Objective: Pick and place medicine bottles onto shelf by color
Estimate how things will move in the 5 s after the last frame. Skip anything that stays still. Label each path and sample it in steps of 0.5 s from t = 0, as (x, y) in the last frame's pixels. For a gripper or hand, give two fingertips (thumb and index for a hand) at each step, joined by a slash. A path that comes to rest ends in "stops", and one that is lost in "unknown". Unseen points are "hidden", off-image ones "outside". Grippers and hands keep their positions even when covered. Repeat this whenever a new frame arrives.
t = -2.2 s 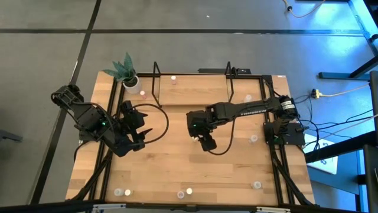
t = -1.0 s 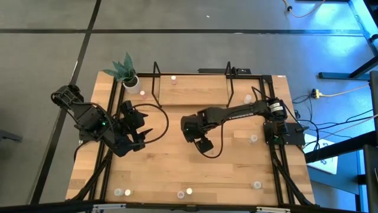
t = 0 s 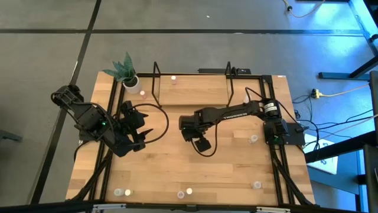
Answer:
robot's left gripper: (148, 117)/(153, 129) (148, 117)/(153, 129) (148, 118)/(152, 130) (148, 117)/(152, 130) (148, 117)/(152, 130) (148, 117)/(152, 130) (148, 117)/(152, 130) (148, 117)/(152, 130) (148, 114)/(153, 127) (150, 102)/(157, 113) (149, 93)/(157, 102)
robot's right gripper: (196, 144)/(191, 135) (195, 144)/(191, 134) (194, 143)/(190, 134) (195, 143)/(191, 133) (196, 146)/(192, 136) (195, 145)/(192, 136) (194, 143)/(193, 139) (188, 139)/(188, 135) (182, 108)/(183, 104) (196, 88)/(198, 85) (199, 80)/(200, 77)

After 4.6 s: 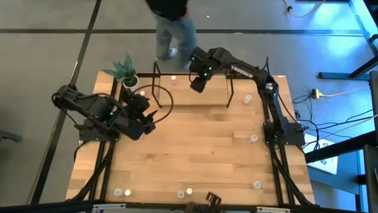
human hand: outside outside outside outside (228, 210)/(232, 202) (228, 211)/(231, 202) outside (234, 211)/(240, 204) (230, 209)/(236, 200) (231, 205)/(235, 195) (232, 204)/(236, 193)
robot's left gripper: (150, 99)/(157, 110) (149, 93)/(157, 102) stops
robot's right gripper: (198, 84)/(200, 81) (198, 80)/(200, 77) (204, 82)/(205, 79) (209, 82)/(211, 79) (211, 83)/(212, 80) (210, 84)/(211, 80) (208, 78)/(209, 75) (211, 75)/(213, 71) (209, 78)/(210, 75) (213, 81)/(214, 77) (215, 85)/(215, 81)

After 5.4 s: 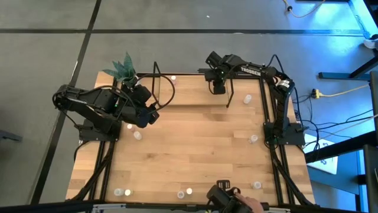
human hand: (232, 202)/(236, 191) (232, 202)/(235, 191) (232, 202)/(235, 191) (232, 202)/(234, 191) (232, 202)/(234, 191) (232, 201)/(234, 189) (233, 196)/(234, 188) (235, 197)/(236, 189) (236, 198)/(238, 189) (239, 200)/(242, 192) (246, 205)/(249, 198)
robot's right gripper: (214, 84)/(214, 81) (214, 84)/(214, 80) (214, 84)/(214, 80) (214, 84)/(214, 80) (214, 84)/(214, 80) (213, 85)/(213, 80) (213, 86)/(213, 80) (213, 83)/(213, 77) (214, 82)/(214, 76) (215, 81)/(215, 75) (214, 76)/(215, 69)

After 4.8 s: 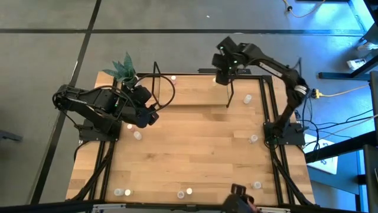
robot's left gripper: (149, 93)/(157, 103) (149, 98)/(156, 108) (144, 106)/(152, 115) (144, 108)/(152, 117) (143, 111)/(151, 120) (135, 128)/(144, 134) (135, 134)/(144, 140) (133, 132)/(142, 138) stops
robot's right gripper: (216, 74)/(218, 68) (213, 83)/(213, 76) (209, 93)/(209, 86) (209, 93)/(208, 86) (209, 93)/(208, 86) (209, 97)/(207, 89) (211, 104)/(208, 97) stops

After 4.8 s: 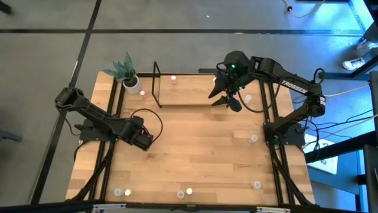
robot's left gripper: (133, 132)/(143, 136) (132, 134)/(142, 137) (134, 136)/(144, 139) (136, 136)/(145, 140) (138, 134)/(147, 138) (141, 136)/(150, 140) (141, 136)/(148, 139) (143, 138)/(147, 140) (143, 135)/(147, 138) (149, 129)/(152, 132) (158, 105)/(161, 109)
robot's right gripper: (212, 105)/(209, 98) (211, 105)/(208, 98) (211, 105)/(208, 98) (211, 105)/(208, 98) (211, 105)/(208, 98) (211, 105)/(208, 98) (211, 105)/(208, 98) (211, 105)/(208, 98) (211, 103)/(208, 96) (211, 102)/(209, 95) (217, 92)/(216, 84)

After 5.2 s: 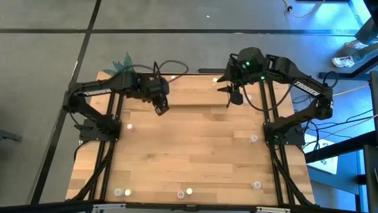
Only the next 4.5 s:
robot's left gripper: (160, 95)/(163, 99) (171, 85)/(173, 89) (178, 84)/(180, 89) (180, 82)/(182, 86) (181, 81)/(183, 85) (182, 82)/(183, 86) (183, 85)/(184, 88) (181, 87)/(181, 91) stops
robot's right gripper: (217, 90)/(217, 82) (217, 90)/(217, 82) (217, 90)/(217, 82) (218, 84)/(218, 76) (218, 80)/(220, 72) stops

